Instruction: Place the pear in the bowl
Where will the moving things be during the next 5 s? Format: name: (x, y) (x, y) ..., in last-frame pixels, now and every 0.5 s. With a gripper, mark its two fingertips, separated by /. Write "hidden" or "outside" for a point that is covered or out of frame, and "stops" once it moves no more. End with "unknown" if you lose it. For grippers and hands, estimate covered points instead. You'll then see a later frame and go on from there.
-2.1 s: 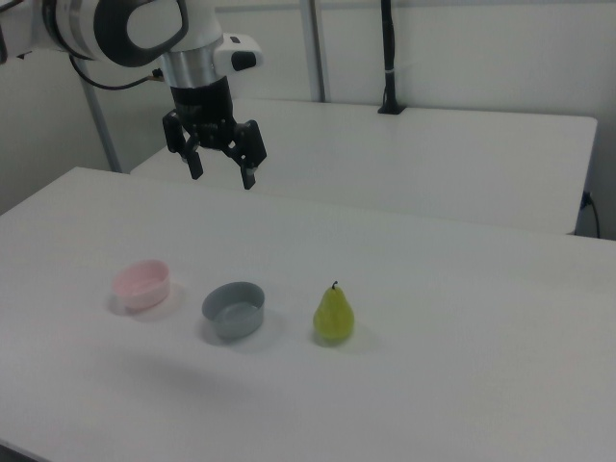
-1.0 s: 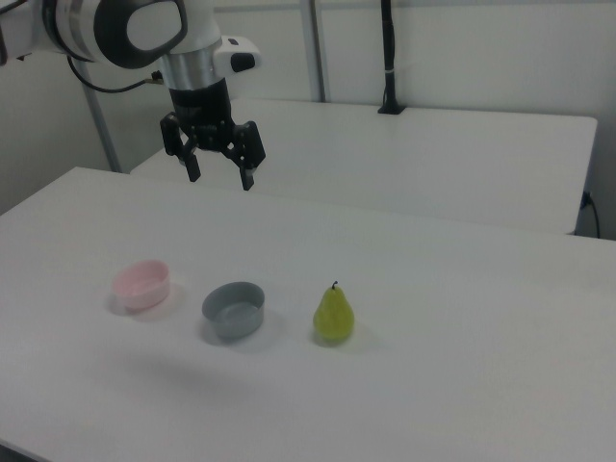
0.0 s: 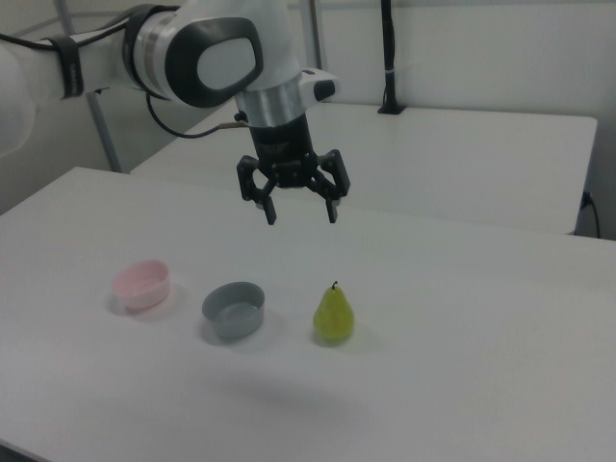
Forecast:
green pear: (334, 316) (334, 316) (334, 316) (334, 316) (329, 313) (315, 291) (300, 269) (273, 230) (234, 216) (194, 205) (164, 214)
gripper: (331, 219)/(275, 221) (359, 251)/(306, 249) (367, 288)/(319, 280) (360, 309)/(315, 299) (349, 318)/(311, 309) (346, 315)/(315, 308) (324, 284)/(291, 277) (293, 238)/(258, 231) (263, 210)/(227, 204) (206, 197)/(172, 192) (184, 219)/(153, 214)

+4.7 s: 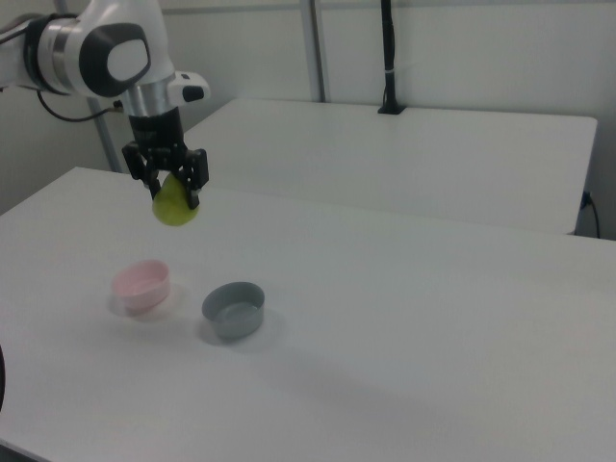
green pear: (175, 200) (153, 227) (144, 246) (140, 262) (137, 274) stops
gripper: (194, 206)/(162, 201) (170, 232)/(140, 228) (165, 257)/(137, 254) (156, 264)/(129, 260) (154, 279)/(127, 275) (160, 273)/(124, 268) (165, 252)/(128, 247) (177, 229)/(140, 223) (196, 214)/(159, 204) (218, 208)/(172, 199) (240, 188)/(191, 182)

